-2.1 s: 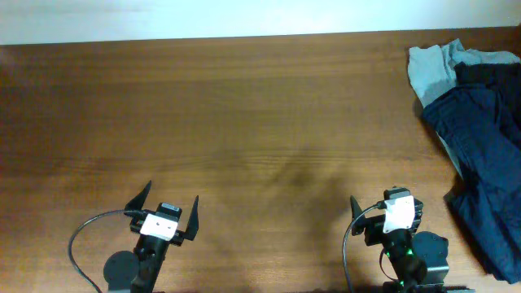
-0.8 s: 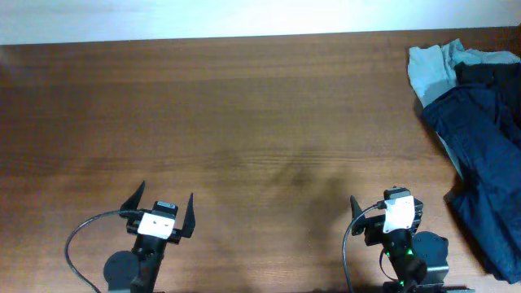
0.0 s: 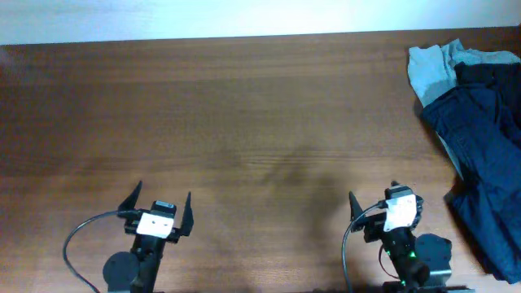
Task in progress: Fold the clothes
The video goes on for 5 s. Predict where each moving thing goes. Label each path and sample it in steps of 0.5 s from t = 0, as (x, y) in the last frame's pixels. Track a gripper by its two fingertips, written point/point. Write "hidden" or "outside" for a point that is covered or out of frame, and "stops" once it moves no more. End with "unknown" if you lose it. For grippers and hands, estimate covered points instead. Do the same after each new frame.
navy blue shorts: (487, 169) (487, 169) (487, 169) (487, 169) (487, 169) (487, 169) (487, 169) (487, 169) (487, 169) (484, 166) (384, 165)
robot's left gripper: (144, 182)/(188, 193) (162, 179)/(204, 198) (132, 135)/(183, 154) (159, 96)/(198, 109) (159, 96)/(198, 108) (159, 96)/(198, 108) (158, 93)/(198, 106) (158, 94)/(198, 107) (158, 95)/(198, 107) (156, 97)/(196, 109) (110, 67)/(164, 79)
robot's right gripper: (351, 194)/(391, 183) (333, 203)/(366, 184) (353, 153)/(393, 146) (381, 98)/(422, 111) (427, 90)/(455, 113) (440, 99)/(457, 114) (458, 51)/(462, 53) (406, 110)/(434, 121) (417, 114)/(439, 122) (432, 87)/(432, 87) (268, 109)/(269, 109)

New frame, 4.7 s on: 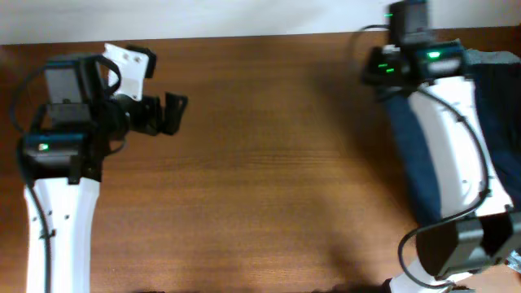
navy blue shorts: (452, 163) (339, 166) (301, 167) (301, 167) (294, 162) (255, 135) (232, 120) (242, 123) (250, 127) stops
robot's left gripper: (140, 87)/(185, 99) (102, 68)/(158, 79) (94, 67)/(151, 76) (202, 77)/(210, 79) (262, 109)/(262, 109) (191, 94)/(191, 94) (174, 98)/(174, 98) (175, 99)/(175, 99) (175, 100)/(180, 100) (148, 72)/(164, 73) (78, 91)/(110, 89)
robot's right gripper: (371, 75)/(372, 75) (220, 136)/(221, 136) (192, 196)/(203, 185) (311, 118)/(343, 121) (335, 120)/(367, 128) (337, 110)/(372, 119) (310, 130)/(336, 132) (332, 151)/(332, 151) (361, 169)/(361, 169) (365, 174)/(366, 174) (356, 152)/(386, 156)

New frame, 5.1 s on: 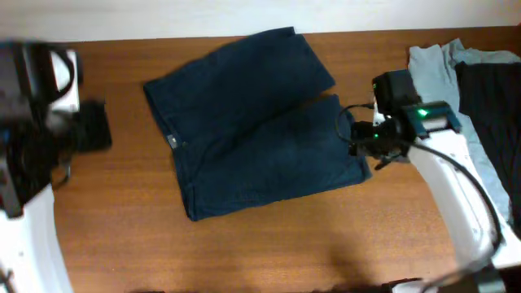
navy blue shorts: (250, 128) (250, 128) (250, 128) (250, 128) (250, 130) (250, 130) (250, 131) (252, 136) (258, 145) (272, 151) (279, 154)
robot's left gripper: (74, 127)/(106, 122) (168, 211)/(190, 205) (187, 223)/(204, 216) (198, 217)/(198, 217) (196, 219)/(196, 219) (196, 220)/(196, 220) (195, 223)/(195, 223) (195, 223)/(195, 223) (195, 235)/(195, 235) (190, 247)/(191, 247) (179, 179)/(179, 179)
robot's right gripper: (354, 146)/(386, 150) (351, 153)/(382, 161) (349, 164)/(378, 172) (348, 163)/(378, 171) (345, 177)/(365, 182) (362, 179)/(366, 181) (355, 178)/(387, 188) (358, 184)/(361, 185) (374, 185)/(374, 185) (399, 197)/(400, 198) (372, 140)/(372, 140)

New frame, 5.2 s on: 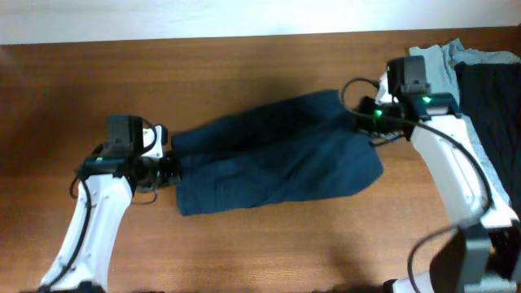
navy blue shorts: (277, 153) (272, 144) (267, 142) (267, 142) (257, 141) (244, 141) (244, 142) (246, 143) (276, 146) (293, 147) (282, 145)
robot's left gripper: (180, 171)/(181, 171) (181, 144)/(181, 144) (172, 142)/(179, 140) (184, 119)/(187, 119) (207, 131)/(208, 131) (170, 123)/(173, 124) (202, 146)/(204, 146) (170, 148)/(175, 148) (155, 157)/(160, 157) (219, 132)/(222, 133) (206, 134)/(208, 134)
robot's right gripper: (356, 122)/(356, 122) (338, 92)/(339, 92) (332, 98)/(354, 108) (342, 112)/(345, 113) (323, 154)/(323, 154) (361, 173)/(361, 174) (290, 113)/(290, 113) (282, 149)/(282, 149) (347, 152)/(350, 152) (268, 159)/(271, 159) (279, 205)/(279, 205)

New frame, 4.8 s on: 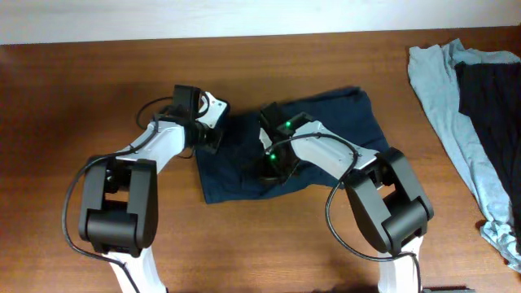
navy blue shorts: (293, 146) (260, 142) (256, 142) (243, 137) (235, 134) (234, 138) (234, 143) (234, 146) (235, 146) (242, 148) (248, 151)
robot's left gripper: (220, 137)/(221, 137) (187, 139)/(189, 140) (247, 106)/(248, 107) (239, 109)/(240, 109) (241, 77)/(242, 77) (255, 90)/(256, 91) (242, 88)/(244, 88) (220, 67)/(226, 69) (178, 100)/(182, 100) (197, 176)/(199, 175) (174, 145)/(188, 143)
robot's right gripper: (264, 184)/(264, 184) (282, 202)/(282, 202) (274, 160)/(274, 160) (295, 194)/(295, 194) (282, 132)/(282, 132) (282, 129)/(283, 129) (298, 169)/(298, 169) (301, 127)/(301, 127) (320, 109)/(326, 109) (315, 133)/(315, 133) (343, 175)/(343, 175)

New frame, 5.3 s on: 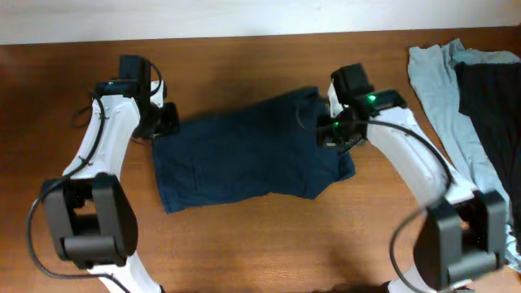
navy blue shorts: (252, 152) (242, 151) (231, 150) (225, 149) (225, 149) (225, 149) (229, 148) (229, 149) (223, 152) (229, 152) (233, 151)
robot's left gripper: (166, 130)/(180, 127) (195, 156)/(209, 155) (168, 153)/(186, 151) (141, 141)/(163, 135) (111, 179)/(133, 162) (115, 186)/(139, 165) (140, 165)/(155, 151) (153, 168)/(153, 168) (119, 146)/(119, 146) (171, 99)/(171, 99) (238, 122)/(239, 123)
robot's right gripper: (323, 135)/(324, 135) (302, 122)/(302, 122) (356, 138)/(356, 138) (306, 157)/(307, 157) (307, 151)/(307, 151) (308, 151)/(308, 151) (308, 151)/(308, 151) (308, 152)/(309, 152) (331, 156)/(331, 156) (364, 166)/(364, 166) (366, 168)/(366, 168)

